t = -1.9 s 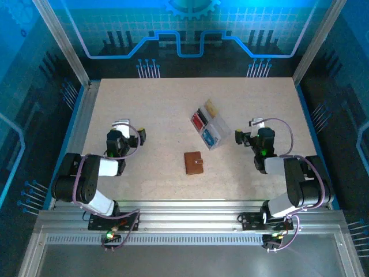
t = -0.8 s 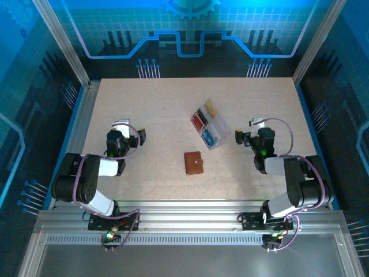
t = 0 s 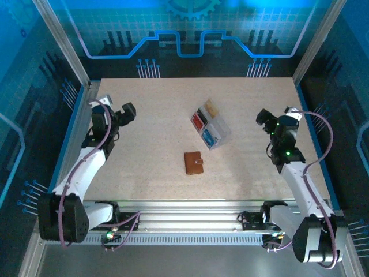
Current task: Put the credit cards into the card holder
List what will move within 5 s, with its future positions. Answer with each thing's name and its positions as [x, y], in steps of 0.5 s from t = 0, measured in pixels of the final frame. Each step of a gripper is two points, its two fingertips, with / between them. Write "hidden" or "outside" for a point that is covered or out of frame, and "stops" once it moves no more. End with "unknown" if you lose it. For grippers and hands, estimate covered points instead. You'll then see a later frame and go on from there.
robot's left gripper: [111, 114]/[129, 106] [159, 146]/[170, 143] [186, 157]/[188, 156] [187, 159]/[189, 159] stops
robot's right gripper: [265, 112]/[283, 123] [233, 140]/[244, 142] [197, 155]/[203, 154] [196, 159]/[201, 157] [195, 160]/[202, 158] [194, 160]/[202, 158] [189, 161]/[196, 158] [190, 161]/[196, 159] [194, 161]/[200, 159] stops

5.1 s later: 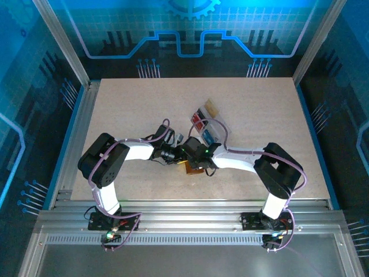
robot's right gripper: [194, 163]/[201, 160] [196, 163]/[199, 162] [198, 162]/[198, 162] [203, 162]/[203, 162] [217, 166]/[219, 165] [206, 160]/[206, 160] [196, 165]/[201, 164] [199, 164]/[206, 163] [201, 163]/[204, 163] [201, 162]/[203, 162] [198, 163]/[201, 163]

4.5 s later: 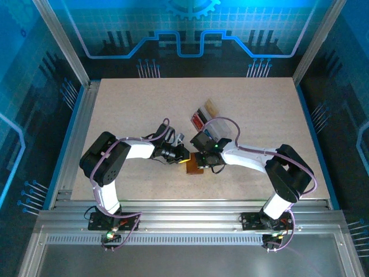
brown leather card holder: [195, 163] [194, 163] [193, 162] [193, 162] [193, 162] [193, 162] [193, 162] [193, 162] [193, 162] [193, 162] [205, 162]
robot's right gripper: [201, 162]/[203, 162] [198, 163]/[201, 163] [196, 161]/[200, 161] [197, 162]/[201, 162] [197, 160]/[202, 160] [195, 156]/[202, 157] [197, 157]/[203, 158] [198, 158]/[202, 158] [199, 156]/[201, 156] [200, 158]/[200, 158] [209, 156]/[209, 156]

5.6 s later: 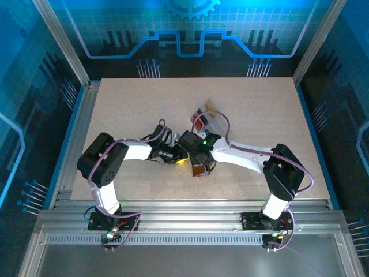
brown leather card holder: [200, 164] [195, 165] [192, 164] [187, 164] [190, 163] [196, 164] [189, 164] [187, 164] [185, 164] [182, 167] [186, 168]
robot's left gripper: [185, 159]/[188, 158] [186, 160]/[187, 159] [183, 159]/[185, 157] [169, 162]/[171, 159] [160, 167]/[162, 164] [159, 168]/[161, 165] [157, 167]/[159, 164] [156, 163]/[160, 160] [162, 154]/[164, 152] [172, 161]/[172, 161] [177, 164]/[178, 163]
robot's right gripper: [202, 158]/[202, 158] [185, 158]/[189, 158] [180, 159]/[188, 158] [172, 159]/[180, 158] [183, 160]/[183, 159] [188, 166]/[194, 163] [174, 173]/[186, 168] [165, 172]/[179, 168] [163, 172]/[178, 168] [163, 171]/[178, 167] [168, 169]/[183, 166]

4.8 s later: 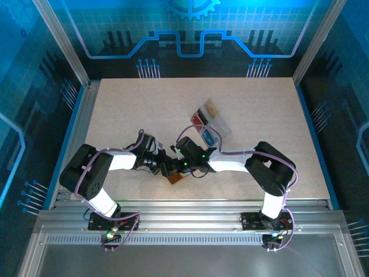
brown leather card holder: [180, 169] [194, 167] [198, 167] stops
robot's left gripper: [174, 166]/[174, 166] [186, 161]/[187, 161] [192, 160]/[192, 160] stops
robot's right gripper: [164, 171]/[179, 167] [180, 167]/[195, 167] [192, 162]/[205, 161] [204, 161]/[210, 160] [205, 164]/[211, 162] [205, 164]/[207, 163] [205, 162]/[211, 160] [205, 161]/[211, 159] [205, 161]/[210, 159] [207, 162]/[214, 159] [203, 160]/[210, 158]

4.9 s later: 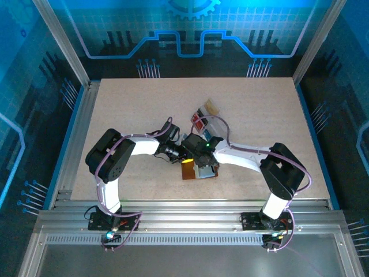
brown leather card holder: [199, 167] [200, 167] [200, 167] [200, 167] [197, 166] [193, 165] [191, 165] [189, 166] stops
robot's left gripper: [192, 160]/[192, 160] [192, 160]/[192, 160] [192, 160]/[192, 160] [192, 160]/[193, 160] [193, 159]/[194, 158] [177, 154]/[182, 149] [166, 156]/[172, 149] [163, 159]/[167, 155] [174, 162]/[175, 161] [176, 163]/[177, 162] [178, 162]/[179, 161]
robot's right gripper: [203, 160]/[210, 157] [205, 163]/[211, 161] [205, 163]/[209, 162] [204, 160]/[204, 160] [191, 164]/[196, 163] [186, 164]/[193, 163] [178, 167]/[186, 165] [171, 172]/[180, 169] [171, 172]/[179, 169] [175, 167]/[186, 163] [203, 130]/[220, 123]

